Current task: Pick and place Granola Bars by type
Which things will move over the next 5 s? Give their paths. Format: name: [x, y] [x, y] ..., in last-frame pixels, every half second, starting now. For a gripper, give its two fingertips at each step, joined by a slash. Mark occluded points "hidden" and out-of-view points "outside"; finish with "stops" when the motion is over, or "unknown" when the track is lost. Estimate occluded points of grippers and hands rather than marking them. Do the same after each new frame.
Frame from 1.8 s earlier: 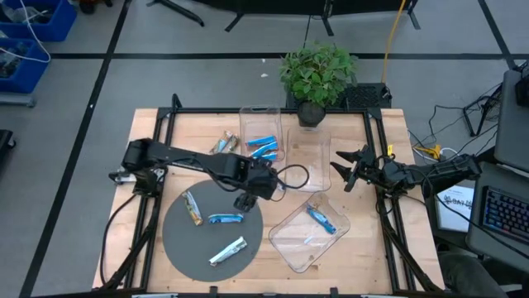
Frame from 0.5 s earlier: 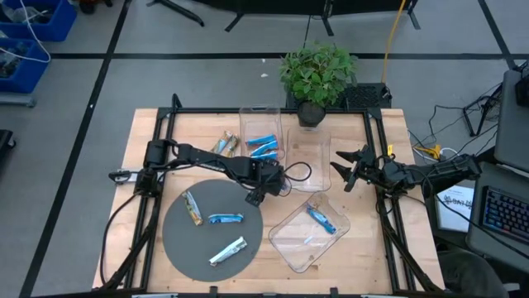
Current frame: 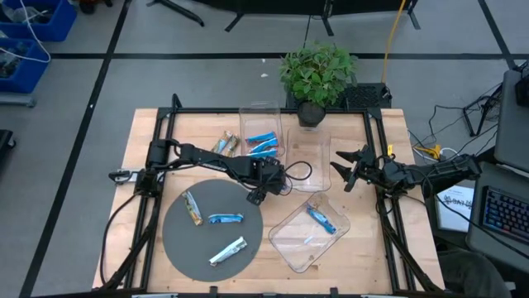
dark blue and silver granola bar: [279, 180] hidden hidden hidden [261, 177] [236, 181] [247, 192] [276, 208] [289, 219] [291, 227] [279, 233]
robot's left gripper: [275, 174]/[267, 191] [273, 179]/[268, 188] [268, 184]/[267, 185] [267, 183]/[267, 184] [254, 179]/[254, 179] [229, 183]/[229, 183] [238, 195]/[238, 195] [269, 208]/[269, 208] [287, 214]/[286, 214] [288, 222]/[288, 223] [272, 234]/[272, 234]

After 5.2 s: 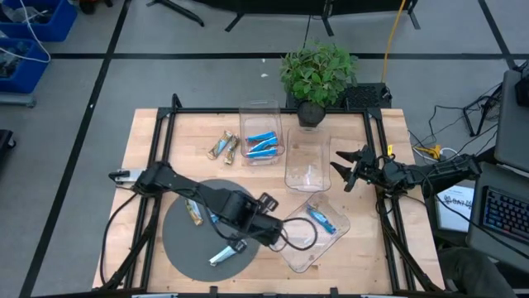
dark blue and silver granola bar: [269, 233] [265, 232] [265, 233] [276, 239] [288, 245] [291, 249] [289, 251] [285, 251] stops
robot's left gripper: [261, 225]/[261, 225] [251, 226]/[251, 226] [263, 230]/[263, 231] [279, 234]/[279, 234] [287, 239]/[287, 239] [294, 245]/[293, 245] [291, 247]/[291, 247] [287, 246]/[286, 247] [288, 244]/[285, 247] [292, 240]/[284, 249] [304, 212]/[295, 227]

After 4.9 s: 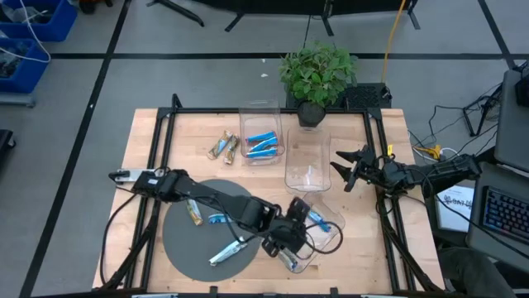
blue and white granola bar: [226, 219] [226, 219] [226, 219] [226, 219] [226, 219] [226, 219] [227, 217] [229, 216] [231, 214] [237, 208] [246, 201]
robot's left gripper: [305, 221]/[295, 235] [280, 178]/[276, 195] [242, 170]/[241, 187] [223, 184]/[223, 200] [216, 200]/[214, 215] [219, 210]/[218, 225] [221, 208]/[221, 222] [225, 207]/[225, 221] [228, 213]/[228, 216] [230, 210]/[230, 210] [241, 204]/[241, 204]

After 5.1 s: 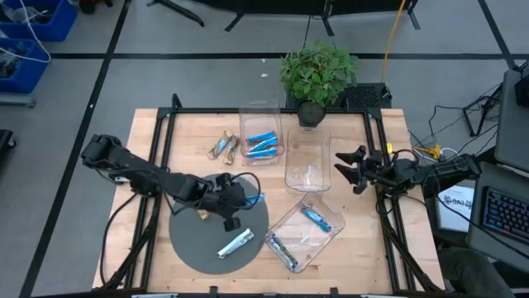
blue and white granola bar: [248, 199] [258, 182] [269, 164] [275, 153] [275, 152] [274, 154] [271, 156] [272, 157] [274, 159] [280, 163] [282, 162]
robot's left gripper: [246, 203]/[246, 203] [262, 182]/[262, 182] [275, 155]/[275, 155] [278, 157]/[278, 157] [278, 154]/[278, 154] [278, 154]/[278, 154] [278, 154]/[278, 154] [278, 155]/[278, 155] [280, 157]/[280, 157] [283, 160]/[283, 160] [284, 160]/[284, 160]
robot's right gripper: [335, 164]/[336, 155] [333, 154]/[334, 142] [300, 153]/[304, 140] [286, 154]/[290, 140] [286, 155]/[290, 141] [286, 156]/[288, 146] [279, 158]/[279, 157] [285, 158]/[285, 152] [284, 166]/[286, 148] [278, 165]/[280, 148] [279, 158]/[279, 156]

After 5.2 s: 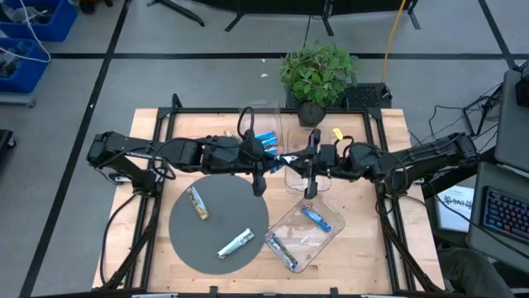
blue and white granola bar: [283, 162] [295, 156] [304, 151] [301, 151] hidden hidden hidden hidden hidden hidden hidden
robot's left gripper: [284, 159]/[284, 161] [280, 151]/[284, 165] [256, 141]/[263, 163] [228, 138]/[234, 158] [215, 139]/[221, 158] [213, 140]/[220, 159] [211, 140]/[217, 160] [210, 140]/[217, 160] stops
robot's right gripper: [280, 157]/[280, 156] [297, 148]/[297, 147] [295, 148]/[295, 147] [296, 150]/[296, 149] [296, 147]/[296, 146] [295, 145]/[295, 144] [299, 146]/[299, 145] [298, 147]/[298, 145] [300, 152]/[301, 143] [301, 149]/[303, 136] [300, 148]/[304, 133]

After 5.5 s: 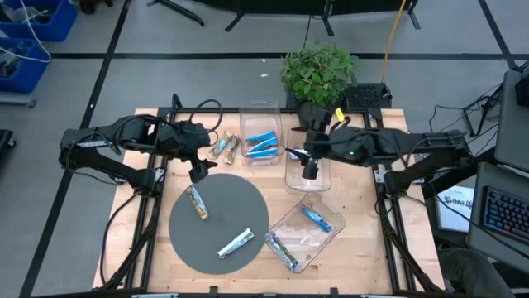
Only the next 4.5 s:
blue and white granola bar: [305, 154] [305, 154] [305, 154] [305, 154] [305, 154] [305, 153] [305, 151] [305, 144] [299, 156] [293, 195]
robot's right gripper: [287, 146]/[292, 129] [288, 148]/[293, 129] [297, 142]/[300, 127] [305, 150]/[308, 138] [302, 156]/[305, 144] [304, 159]/[307, 148] [306, 150]/[306, 150] [309, 141]/[309, 141] [304, 156]/[304, 156] [295, 205]/[295, 205]

